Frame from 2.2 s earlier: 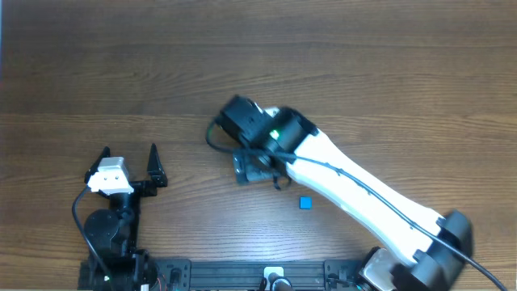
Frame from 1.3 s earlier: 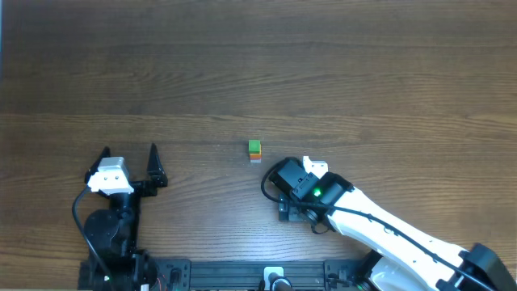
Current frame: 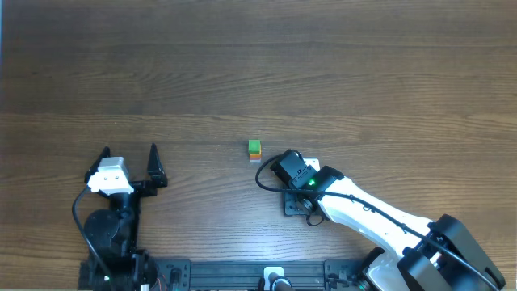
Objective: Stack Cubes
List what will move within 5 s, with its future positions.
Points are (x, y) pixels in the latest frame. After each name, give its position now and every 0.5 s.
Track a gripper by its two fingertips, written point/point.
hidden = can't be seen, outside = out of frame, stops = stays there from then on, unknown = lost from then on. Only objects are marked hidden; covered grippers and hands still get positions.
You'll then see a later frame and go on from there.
robot's right gripper: (291, 203)/(314, 202) (296, 204)/(308, 203) (298, 204)/(305, 203) (293, 186)/(300, 185) (262, 145)/(269, 145) (255, 145)/(262, 145) stops

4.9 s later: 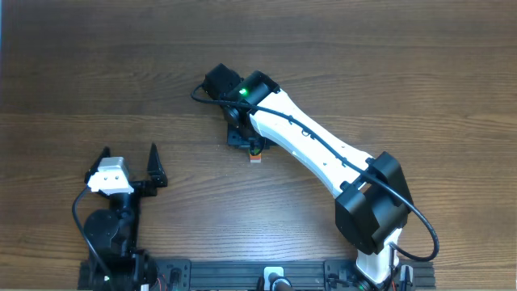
robot's right gripper: (252, 142)/(259, 142) (250, 143)/(259, 143) (235, 145)/(274, 145) (236, 140)/(275, 137) (306, 71)/(354, 72) (381, 132)/(434, 139) (361, 153)/(409, 151) (357, 147)/(404, 144) (350, 145)/(395, 142) (348, 150)/(392, 147) (348, 150)/(392, 147)

